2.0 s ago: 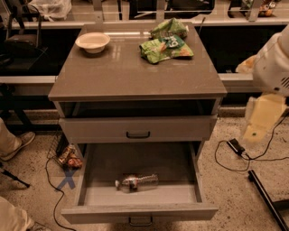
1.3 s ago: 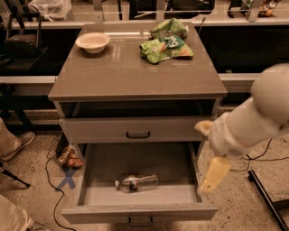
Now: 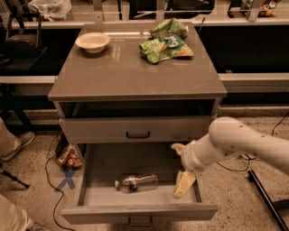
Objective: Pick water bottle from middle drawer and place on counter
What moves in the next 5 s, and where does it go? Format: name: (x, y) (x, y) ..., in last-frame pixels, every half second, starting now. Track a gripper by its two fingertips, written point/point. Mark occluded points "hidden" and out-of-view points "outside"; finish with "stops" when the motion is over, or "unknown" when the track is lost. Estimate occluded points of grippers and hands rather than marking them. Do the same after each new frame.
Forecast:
clear plastic water bottle: (137, 182) (137, 182) (137, 182) (137, 182) (137, 182) (137, 182) (138, 180) (142, 175) (155, 166) (167, 158) (175, 141)
robot gripper with yellow fingers: (177, 196)/(172, 146) (166, 197)/(162, 153) (158, 198)/(154, 157) (154, 193)/(149, 153) (149, 190)/(144, 152) (148, 192)/(144, 157) (147, 189)/(146, 164) (151, 183)/(151, 165) (165, 175)/(165, 156) (179, 166)/(178, 147) (188, 151)/(186, 130)

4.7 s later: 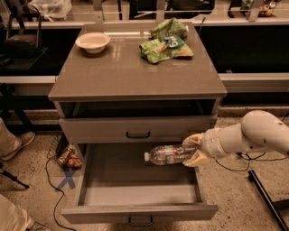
clear plastic water bottle: (172, 155) (177, 135) (182, 115) (184, 97) (180, 84) (176, 72) (168, 63) (159, 58) (155, 59) (154, 61) (156, 64)
robot gripper with yellow fingers: (184, 164)/(182, 144) (190, 145)/(188, 124) (195, 126)/(194, 104) (197, 109)/(197, 87) (192, 98)/(194, 76) (187, 87)/(191, 65) (180, 77)/(185, 56) (172, 72)/(177, 51) (168, 72)/(173, 52) (166, 73)/(173, 52) (168, 76)/(176, 47)

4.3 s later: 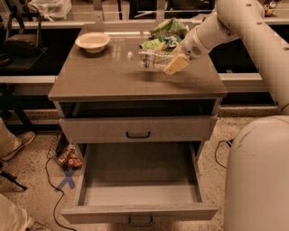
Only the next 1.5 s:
clear plastic water bottle: (153, 60) (155, 63) (157, 66) (158, 68)
robot gripper with yellow fingers: (166, 72)/(172, 53) (167, 75)/(175, 49) (168, 77)/(179, 44) (169, 79)/(181, 41)

